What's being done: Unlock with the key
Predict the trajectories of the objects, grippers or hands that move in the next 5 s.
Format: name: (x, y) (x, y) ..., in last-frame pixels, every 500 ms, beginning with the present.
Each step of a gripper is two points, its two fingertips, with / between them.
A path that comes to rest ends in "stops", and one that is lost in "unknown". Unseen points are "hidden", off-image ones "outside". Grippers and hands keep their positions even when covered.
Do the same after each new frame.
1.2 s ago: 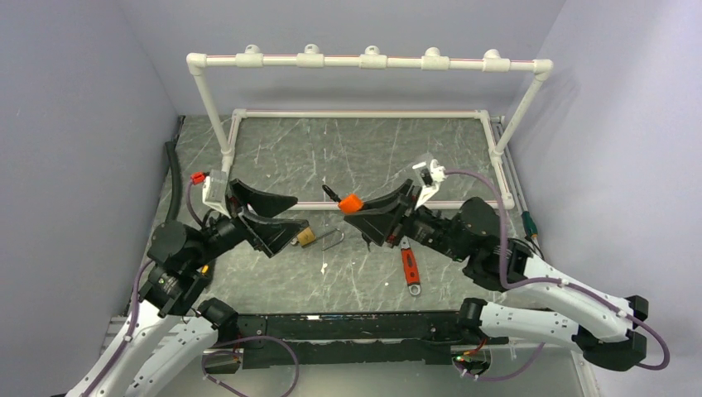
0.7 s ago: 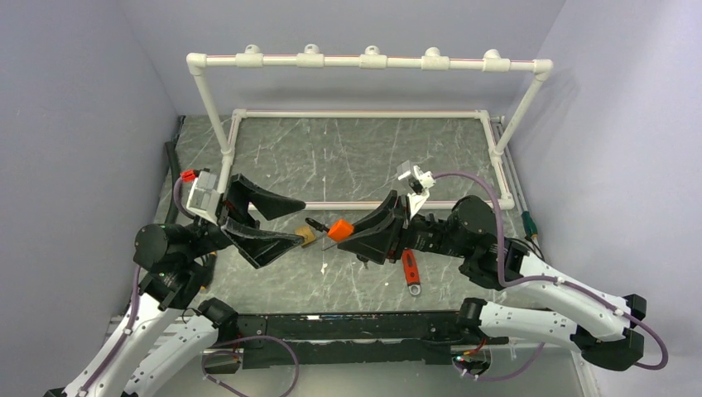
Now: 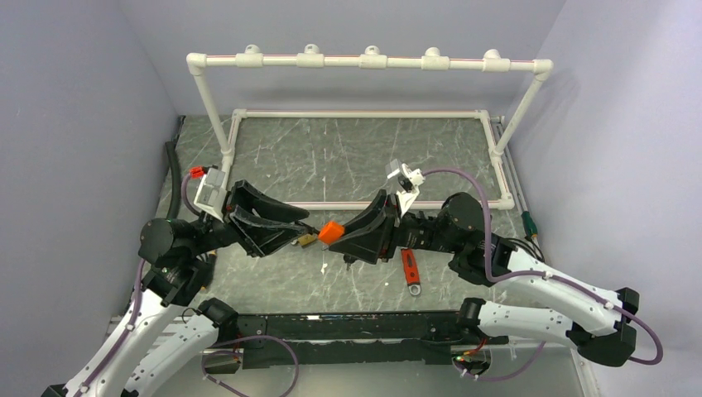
orange padlock: (327, 231) (323, 227) (318, 226) (316, 225) (314, 230) (317, 243) (336, 259) (355, 268) (363, 275) (354, 274) (345, 273)
black-headed keys: (349, 258) (347, 253) (344, 252) (342, 251) (335, 247) (332, 257) (348, 278) (367, 289) (372, 292) (367, 291) (361, 290)
robot's left gripper: (308, 211)/(308, 225) (306, 216)/(306, 222) (306, 214)/(306, 222) (305, 215)/(305, 215) (306, 213)/(306, 213) (315, 229)/(315, 229) (332, 254)/(333, 254) (369, 249)/(369, 249) (360, 264)/(360, 264) (350, 264)/(350, 264) (335, 262)/(339, 262)
robot's right gripper: (329, 244)/(330, 234) (325, 239)/(326, 230) (319, 237)/(321, 229) (319, 233)/(321, 225) (323, 230)/(335, 210) (340, 224)/(360, 211) (353, 225)/(376, 216) (382, 222)/(407, 220) (383, 223)/(409, 222) (378, 223)/(404, 222) (375, 224)/(401, 222)

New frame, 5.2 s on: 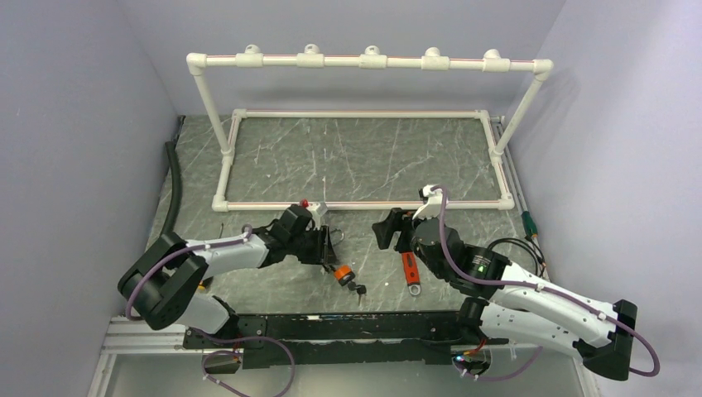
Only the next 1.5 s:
robot's left gripper: (325, 260)/(336, 261) (303, 257)/(325, 259) (280, 229)/(311, 233) (218, 211)/(257, 212)
robot's right gripper: (375, 224)/(400, 222) (376, 223)/(402, 221) (372, 225)/(402, 220) (404, 208)/(435, 209)

